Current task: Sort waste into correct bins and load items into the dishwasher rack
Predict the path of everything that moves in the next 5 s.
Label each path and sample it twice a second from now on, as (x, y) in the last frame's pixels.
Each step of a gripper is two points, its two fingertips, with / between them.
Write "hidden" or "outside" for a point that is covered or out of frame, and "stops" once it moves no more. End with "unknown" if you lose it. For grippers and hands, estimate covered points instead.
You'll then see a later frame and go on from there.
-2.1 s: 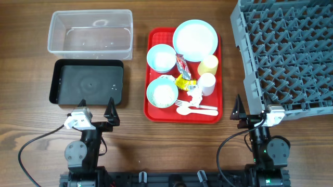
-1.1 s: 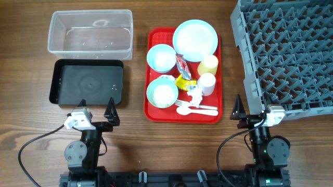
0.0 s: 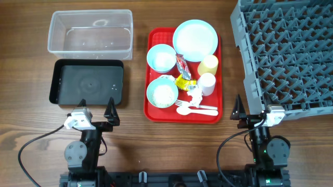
green bowl: (162, 93) (162, 93) (162, 93) (162, 93) (159, 91) (146, 81) (134, 70) (103, 74) (85, 73) (87, 66) (87, 66)
white rice: (163, 95) (163, 95) (163, 95) (163, 95) (160, 93) (147, 83) (134, 73) hidden hidden (87, 87) (88, 87)
robot's left gripper: (85, 99)/(111, 98) (90, 96)/(116, 98) (101, 60)/(129, 62) (152, 72)/(174, 76) (173, 93)/(181, 97) (174, 93)/(174, 93) (149, 67)/(149, 67) (104, 69)/(104, 69) (83, 67)/(83, 67) (82, 60)/(82, 60) (82, 60)/(82, 60)
robot's right gripper: (238, 95)/(265, 94) (238, 93)/(267, 90) (240, 67)/(269, 68) (235, 69)/(262, 71) (239, 71)/(259, 75) (240, 72)/(258, 76) (239, 73)/(258, 77) (238, 79)/(257, 83) (238, 81)/(257, 86) (237, 84)/(256, 89) (236, 84)/(258, 89)

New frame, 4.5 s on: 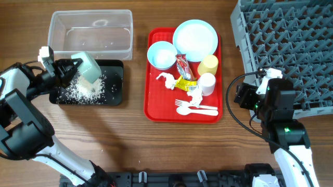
green bowl: (87, 66) (87, 66) (104, 68) (123, 76) (143, 85) (159, 92) stops
red wrapper: (184, 67) (184, 67) (184, 67) (184, 67) (184, 67) (184, 67) hidden hidden hidden (182, 62) (163, 35)
robot's left gripper: (82, 60)/(82, 60) (82, 60)/(82, 60) (102, 62)/(102, 62) (158, 83)/(158, 83) (171, 100)/(172, 100) (171, 83)/(188, 96) (176, 59)/(195, 71) (175, 65)/(192, 74) (181, 67)/(190, 71) (184, 61)/(184, 61) (136, 25)/(136, 25)

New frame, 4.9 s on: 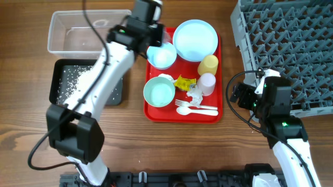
red wrapper: (163, 35) hidden (72, 42) (72, 42) (72, 42) (72, 42) hidden (72, 42) stops
yellow wrapper: (185, 83) (185, 83) (185, 83) (184, 83) (184, 84) (180, 54) (118, 48) hidden (97, 46) (97, 46) hidden
robot's left gripper: (157, 32)/(157, 32) (93, 24)/(118, 21) (167, 53)/(186, 65) (174, 72)/(190, 84) (182, 78)/(182, 78) (173, 46)/(173, 46) (86, 15)/(104, 13) (135, 39)/(155, 46) (168, 68)/(181, 79) (172, 75)/(178, 81) (179, 63)/(179, 63)

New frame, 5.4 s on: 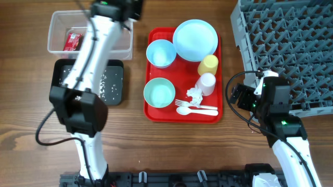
crumpled white napkin: (195, 96) (195, 96) (195, 96) (195, 96) (190, 83) (182, 62) (120, 44) hidden hidden (120, 44) (120, 44)
robot's left gripper: (129, 2)/(130, 2) (122, 19)/(144, 22) (179, 76)/(196, 88) (196, 93)/(203, 100) (194, 90)/(194, 90) (139, 20)/(139, 20) (91, 12)/(118, 12) (127, 48)/(151, 52) (96, 45)/(121, 39) (77, 57)/(99, 43) (77, 57)/(99, 43)
robot's right gripper: (233, 87)/(257, 95) (233, 87)/(257, 95) (232, 88)/(256, 96) (232, 88)/(256, 95) (232, 88)/(256, 95) (232, 88)/(256, 96) (232, 87)/(256, 94) (229, 83)/(253, 89) (210, 57)/(236, 57) (168, 84)/(180, 81) (171, 87)/(176, 85)

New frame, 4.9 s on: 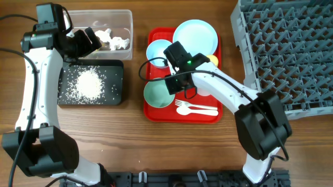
green bowl: (159, 92) (168, 78) (174, 70) hidden (275, 10) (273, 12) (265, 18) (258, 23) stops
robot's right gripper: (169, 88)/(178, 85) (174, 86)/(174, 86) (230, 24)/(231, 24) outside outside (280, 5)/(281, 5) (276, 10)/(277, 10) (256, 21)/(271, 12) (251, 19)/(269, 9) (217, 22)/(236, 13) (171, 48)/(186, 47)

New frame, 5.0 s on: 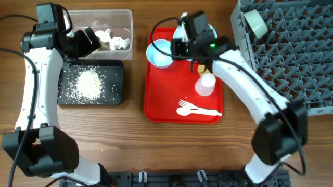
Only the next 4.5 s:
light blue bowl: (161, 54) (161, 54) (181, 34) (207, 7) (285, 17) (292, 39) (284, 45) (272, 56) (264, 65) (264, 65)
robot's right gripper: (171, 48)/(186, 47) (166, 62)/(174, 62) (174, 62)/(174, 62) (240, 7)/(240, 7) (315, 22)/(315, 22) (300, 37)/(301, 37) (289, 43)/(289, 43) (251, 56)/(269, 45) (234, 39)/(261, 30) (197, 36)/(210, 37)

